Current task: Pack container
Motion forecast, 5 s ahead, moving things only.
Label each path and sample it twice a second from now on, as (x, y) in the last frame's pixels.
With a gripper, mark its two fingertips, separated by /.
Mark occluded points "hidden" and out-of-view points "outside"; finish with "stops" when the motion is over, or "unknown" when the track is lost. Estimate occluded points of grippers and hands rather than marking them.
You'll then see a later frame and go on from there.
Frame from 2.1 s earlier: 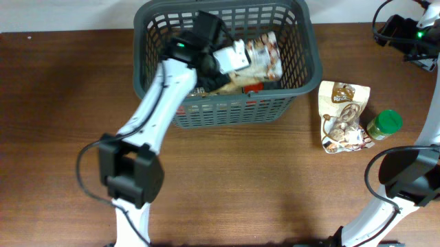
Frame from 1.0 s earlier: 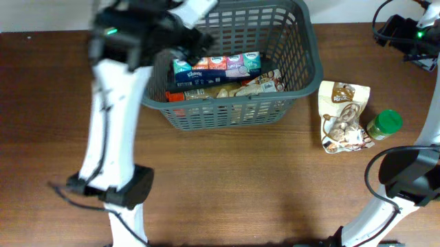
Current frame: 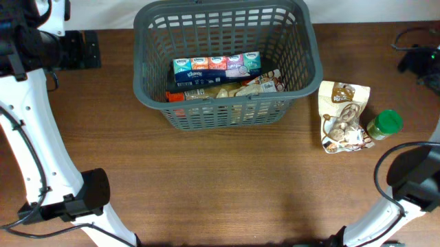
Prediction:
green-lidded jar: (384, 125) (384, 125) (384, 125) (384, 125) (384, 125) (384, 125) (383, 125) (382, 122) (359, 92) (322, 47) (277, 64)
robot's right gripper: (402, 71)/(435, 90) (386, 104)/(417, 125) (383, 103)/(412, 125) (377, 108)/(404, 128) (371, 112)/(397, 133) (372, 117)/(392, 133) (375, 121)/(389, 131) (374, 124)/(385, 133) (398, 58)/(410, 69) (308, 49)/(325, 47) (261, 62)/(275, 58)

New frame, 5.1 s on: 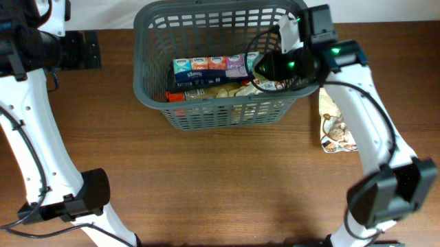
green-lidded jar: (268, 67) (271, 75) (275, 82) (277, 88) stops
cream pouch with brown label: (344, 117) (344, 117) (344, 117) (344, 117) (344, 117) (344, 117) (343, 117) (338, 115) (333, 110) stops
robot's right gripper: (262, 67)/(276, 65) (259, 88)/(272, 87) (255, 57)/(286, 51) (357, 9)/(406, 15) (350, 84)/(380, 100) (332, 112)/(360, 123) (328, 117)/(357, 127) (339, 125)/(341, 125) (379, 56)/(380, 56) (349, 86)/(376, 94) (324, 118)/(352, 125)

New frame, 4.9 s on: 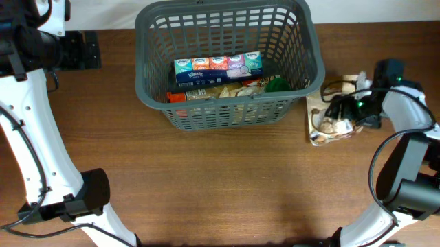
grey plastic basket: (230, 64) (230, 64) (230, 64) (230, 64) (230, 64) (229, 64) (225, 64) (220, 64) stops
cream pouch with brown label: (333, 110) (335, 109) (337, 109) (323, 91) (297, 60) (263, 40) (193, 62) (186, 64) (183, 41) (186, 53) (187, 66)
robot's right gripper: (328, 113)/(357, 119) (326, 123)/(342, 128) (330, 123)/(336, 125) (349, 100)/(356, 103) (371, 34)/(381, 35) (261, 58)/(268, 51) (219, 87)/(222, 80) (213, 89)/(216, 81) (207, 57)/(211, 49) (205, 70)/(209, 64) (209, 87)/(213, 81)

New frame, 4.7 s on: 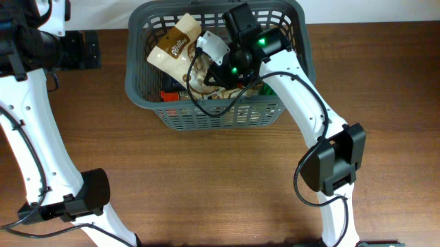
cream pouch with brown label: (187, 58) (186, 70) (179, 75) (213, 57) (229, 52) (222, 67) stops
robot's right gripper: (207, 78)/(211, 72) (209, 95)/(213, 89) (205, 101)/(218, 83) (253, 42)/(276, 27) (228, 53)/(250, 35) (251, 45)/(276, 28) (420, 7)/outside (429, 11)/outside (429, 11)/outside (409, 65)/outside (365, 132)/(412, 141)

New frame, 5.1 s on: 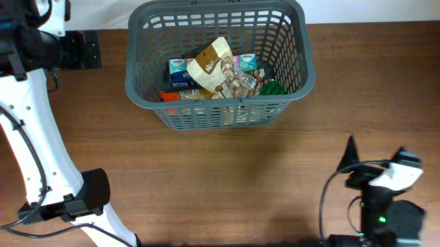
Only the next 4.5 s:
robot's left gripper: (53, 56)/(99, 53) (53, 56)/(99, 53) (53, 56)/(99, 53) (55, 56)/(101, 54) (80, 113)/(124, 112) (85, 132)/(130, 132) (108, 151)/(147, 151) stops
robot's right gripper: (352, 138)/(395, 147) (337, 150)/(375, 158) (332, 155)/(369, 162) stops

